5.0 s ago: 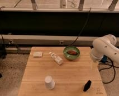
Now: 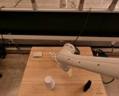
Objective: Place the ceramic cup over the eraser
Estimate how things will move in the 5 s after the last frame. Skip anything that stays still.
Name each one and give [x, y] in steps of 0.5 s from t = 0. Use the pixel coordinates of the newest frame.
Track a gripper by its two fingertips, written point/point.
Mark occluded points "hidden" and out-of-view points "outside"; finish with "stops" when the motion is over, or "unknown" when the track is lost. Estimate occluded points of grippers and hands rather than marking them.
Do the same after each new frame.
robot's right gripper: [69, 77]/[58, 67] [67, 77]/[55, 68] [65, 78]/[52, 70] [63, 79]/[50, 72] [61, 79]/[48, 74] [60, 80]/[46, 75] [58, 81]/[44, 77] [57, 82]/[42, 79] [56, 82]/[42, 80] stops

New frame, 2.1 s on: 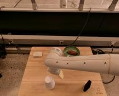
white ceramic cup: [50, 83] [50, 83] [50, 83] [50, 83] [50, 83] [50, 83] [50, 83] [52, 82] [53, 81] [55, 80] [56, 79]
robot's right gripper: [61, 79]/[47, 74] [59, 80]/[45, 76] [58, 81]/[43, 78] [57, 82]/[42, 79] [56, 82]/[42, 80] [56, 82]/[42, 80] [56, 82]/[42, 80] [53, 83]/[44, 82] [49, 82]/[48, 82] [54, 81]/[48, 81] [56, 80]/[50, 79]

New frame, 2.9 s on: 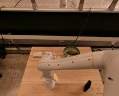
white ceramic cup: [50, 83] [51, 82] [53, 81] [54, 80] [56, 79] [57, 78] [59, 77] [61, 77] [62, 76] [64, 75] [65, 74]
robot's right gripper: [56, 82]/[42, 80] [54, 83]/[43, 81] [50, 82]/[47, 82] [52, 82]/[48, 81] [55, 81]/[49, 80] [58, 79]/[52, 78] [61, 79]/[52, 77] [61, 77]/[57, 76] [62, 74]/[61, 74] [64, 73]/[63, 73] [67, 73]/[66, 72]

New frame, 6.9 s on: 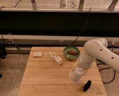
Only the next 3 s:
white ceramic cup: [76, 74] [80, 74] [84, 73] [88, 75] [90, 79] [90, 82] [90, 83]
robot's right gripper: [78, 73]/[77, 73] [83, 73]/[81, 72] [87, 72]/[86, 72] [90, 74]/[89, 73] [92, 79]/[91, 78] [92, 81]/[91, 80] [92, 83]/[90, 82]

